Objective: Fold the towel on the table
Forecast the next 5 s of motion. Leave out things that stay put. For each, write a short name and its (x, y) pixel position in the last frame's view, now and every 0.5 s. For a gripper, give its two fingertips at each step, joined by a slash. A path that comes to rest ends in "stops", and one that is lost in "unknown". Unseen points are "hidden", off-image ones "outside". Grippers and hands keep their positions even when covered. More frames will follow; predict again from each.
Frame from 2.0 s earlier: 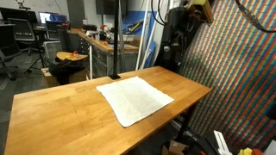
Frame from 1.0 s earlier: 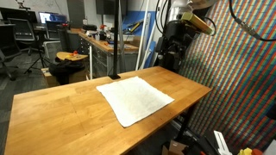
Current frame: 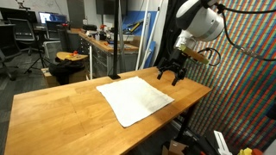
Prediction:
white towel: (133, 99) (133, 99) (133, 99) (133, 99) (133, 99) (133, 99) (133, 99) (133, 100) (132, 101) (129, 102) (126, 101)
gripper: (173, 85)/(159, 80) (172, 89)/(160, 84) (179, 95)/(166, 92) (176, 98)/(164, 94) (176, 101)/(166, 98) (168, 100)/(165, 99) (166, 100)/(165, 100) (171, 94)/(169, 94) (168, 82)/(166, 82) (148, 80)/(146, 81) (127, 77)/(125, 77)

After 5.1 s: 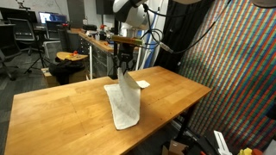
white towel: (125, 101) (120, 98) (119, 101) stops
gripper: (124, 77)/(122, 76) (109, 72)/(105, 71) (112, 73)/(100, 69) (126, 73)/(108, 70) (127, 86)/(110, 84) (130, 97)/(117, 97) (135, 103)/(124, 105) (134, 112)/(121, 116) (131, 111)/(118, 114) (129, 117)/(116, 122) (125, 121)/(117, 125)

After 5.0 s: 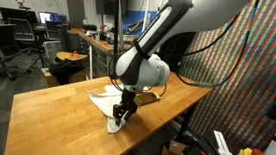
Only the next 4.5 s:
white towel: (117, 102) (118, 104) (121, 105) (124, 101) (125, 97) (126, 99) stops
gripper: (125, 121)/(117, 125) (128, 125)/(126, 125) (137, 111)/(135, 111) (131, 87)/(129, 87) (132, 81)/(131, 81) (134, 77)/(127, 76) (136, 72)/(121, 70) (137, 61)/(120, 58) stops

